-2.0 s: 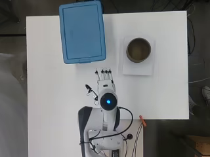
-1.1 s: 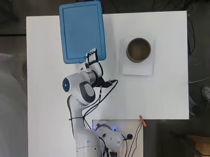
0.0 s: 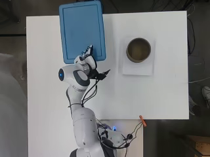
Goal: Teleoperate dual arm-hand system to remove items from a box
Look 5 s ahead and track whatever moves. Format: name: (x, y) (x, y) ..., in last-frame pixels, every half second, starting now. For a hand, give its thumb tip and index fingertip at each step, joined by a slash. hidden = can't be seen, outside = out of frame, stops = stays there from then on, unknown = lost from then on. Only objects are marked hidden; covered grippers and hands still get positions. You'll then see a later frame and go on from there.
blue plastic lid: (83, 32) (82, 28) (82, 24) (82, 23) (81, 20) (81, 17) (80, 16) (79, 16) (78, 15) (75, 15) (73, 14)
five-fingered robot hand: (80, 61)/(83, 52) (80, 59)/(83, 51) (81, 58)/(84, 51) (83, 57)/(86, 50) (83, 53)/(88, 45) (78, 49)/(82, 39) (75, 52)/(79, 44) (86, 53)/(90, 46) (88, 53)/(93, 45) (84, 50)/(88, 42) (80, 48)/(84, 39)

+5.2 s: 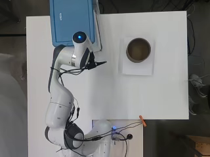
blue plastic lid: (72, 14) (71, 11) (70, 8) (67, 5) (64, 2) hidden hidden hidden hidden hidden hidden
five-fingered robot hand: (78, 47)/(82, 38) (80, 42)/(84, 33) (81, 37)/(85, 28) (78, 32)/(82, 22) (75, 29)/(80, 19) (79, 37)/(83, 26) (75, 38)/(80, 26) (72, 38)/(76, 25) (69, 37)/(73, 21) (70, 38)/(73, 21) (72, 39)/(76, 26)

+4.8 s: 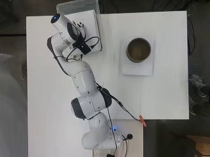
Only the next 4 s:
red snack packet: hidden hidden hidden (94, 40) (131, 53) (143, 49) hidden hidden hidden
five-fingered robot hand: (71, 40)/(74, 24) (74, 38)/(78, 29) (76, 35)/(80, 28) (90, 39)/(92, 34) (130, 54)/(133, 49) (142, 51)/(146, 46) (134, 46)/(140, 38) (124, 41)/(132, 31) (116, 38)/(126, 26)

